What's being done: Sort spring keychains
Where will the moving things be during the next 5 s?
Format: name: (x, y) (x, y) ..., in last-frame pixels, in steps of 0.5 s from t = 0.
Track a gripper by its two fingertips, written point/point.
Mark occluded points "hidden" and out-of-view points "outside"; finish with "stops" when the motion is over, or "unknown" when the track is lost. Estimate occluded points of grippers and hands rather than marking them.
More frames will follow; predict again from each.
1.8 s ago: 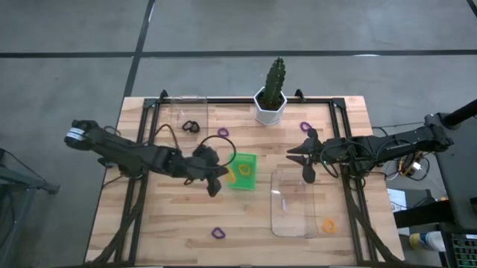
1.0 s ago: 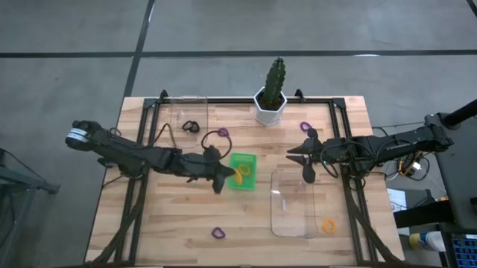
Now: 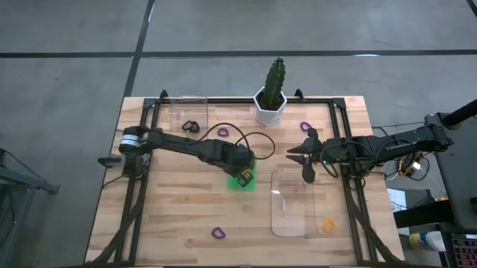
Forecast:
robot's left gripper: (238, 168)/(238, 168) (237, 169)/(237, 169) (242, 168)/(243, 168) (239, 167)/(240, 168) (239, 166)/(242, 169) (236, 153)/(239, 157) (223, 140)/(227, 145) (212, 142)/(216, 145) stops
robot's right gripper: (286, 156)/(287, 152) (286, 156)/(287, 152) (286, 156)/(287, 152) (286, 156)/(287, 152) (286, 156)/(287, 152) (304, 184)/(303, 181) (327, 208)/(326, 206) (343, 222)/(343, 220) (339, 221)/(339, 219) stops

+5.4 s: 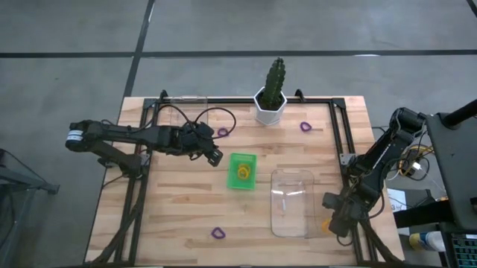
yellow spring keychain: (329, 226) (329, 226) (329, 226) (329, 226) (329, 226) (329, 226) hidden (333, 223) (323, 188) (304, 158) (282, 148)
robot's left gripper: (214, 142)/(218, 146) (214, 143)/(218, 146) (214, 144)/(218, 147) (214, 144)/(218, 147) (213, 144)/(217, 148) (214, 145)/(218, 149) (214, 145)/(218, 149) (214, 147)/(218, 150) (225, 145)/(228, 149) (243, 144)/(245, 149) (254, 151)/(254, 157)
robot's right gripper: (336, 222)/(336, 220) (333, 224)/(334, 222) (332, 227)/(334, 219) (331, 224)/(333, 216) (329, 227)/(332, 219) (330, 222)/(333, 216) (334, 218)/(334, 218) (342, 225)/(342, 225) (318, 182)/(318, 182) (310, 152)/(310, 152) (286, 140)/(286, 140)

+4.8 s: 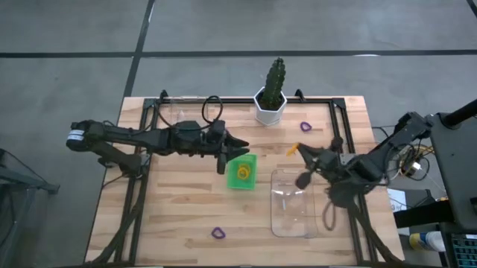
yellow spring keychain: (293, 149) (269, 146) (261, 145) (258, 143) (256, 143) (256, 143) (253, 152) (249, 162) (245, 171) (245, 175) (245, 176)
robot's left gripper: (248, 144)/(249, 150) (258, 150)/(259, 157) (257, 144)/(259, 151) (256, 140)/(258, 147) (255, 143)/(255, 144) (255, 143)/(255, 143) (252, 140)/(253, 140) (236, 145)/(236, 146) (239, 166)/(240, 167) (240, 171)/(241, 172) (240, 172)/(242, 172)
robot's right gripper: (297, 144)/(297, 144) (273, 140)/(273, 140) (267, 138)/(267, 138) (264, 141)/(264, 141) (263, 142)/(263, 142) (263, 142)/(263, 142) (260, 147)/(263, 144) (277, 142)/(282, 136) (286, 141)/(291, 134) (285, 144)/(289, 138) (285, 144)/(289, 138)

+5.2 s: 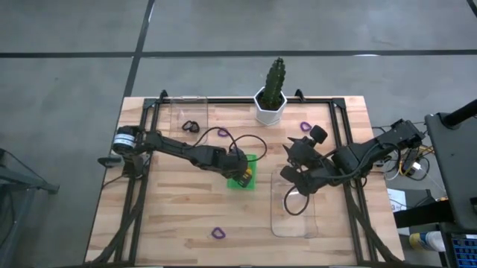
robot's left gripper: (240, 172)/(242, 172) (240, 171)/(242, 173) (243, 165)/(248, 170) (241, 144)/(246, 150) (231, 126)/(237, 132) (230, 121)/(235, 128) (228, 117)/(234, 124) (227, 114)/(233, 121) stops
robot's right gripper: (285, 144)/(288, 139) (285, 144)/(288, 139) (285, 140)/(289, 135) (301, 128)/(305, 124) (307, 131)/(311, 129) (305, 129)/(310, 127) (304, 131)/(311, 128) (301, 132)/(306, 128) (301, 134)/(305, 130) (304, 133)/(304, 132) (304, 126)/(304, 126)

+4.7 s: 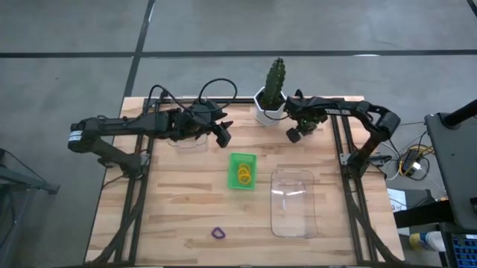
purple spring keychain: hidden hidden (329, 156) (330, 152) (324, 150) (308, 159) (300, 174) hidden hidden hidden hidden
robot's left gripper: (226, 114)/(232, 120) (226, 114)/(232, 121) (226, 114)/(232, 121) (226, 114)/(232, 121) (226, 116)/(232, 123) (222, 124)/(228, 129) stops
robot's right gripper: (305, 132)/(305, 132) (302, 129)/(302, 129) (320, 152)/(320, 152) (341, 159)/(341, 159) (327, 152)/(327, 152) (309, 159)/(309, 159) (301, 188)/(301, 188) (295, 195)/(295, 195) (289, 189)/(289, 189) (287, 190)/(288, 187) (283, 185)/(283, 181)

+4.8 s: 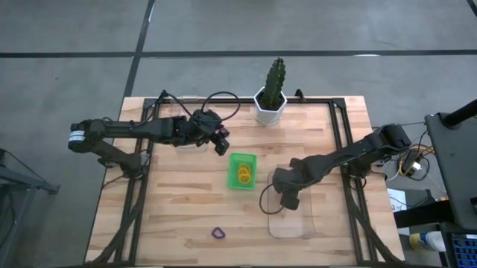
robot's left gripper: (223, 126)/(228, 132) (231, 125)/(235, 132) (229, 125)/(234, 131) (223, 127)/(228, 133) (218, 132)/(223, 137) (221, 132)/(225, 138) (222, 134)/(225, 140) (221, 136)/(225, 142) (223, 139)/(224, 139) (225, 130)/(225, 130) (231, 122)/(231, 122)
robot's right gripper: (287, 190)/(288, 186) (286, 174)/(287, 171) (289, 170)/(290, 166) (289, 171)/(290, 167) (298, 162)/(299, 159) (301, 158)/(302, 155) (309, 150)/(310, 146) (310, 149)/(311, 146) (310, 149)/(311, 145) (311, 151)/(311, 149) (302, 171)/(302, 168)

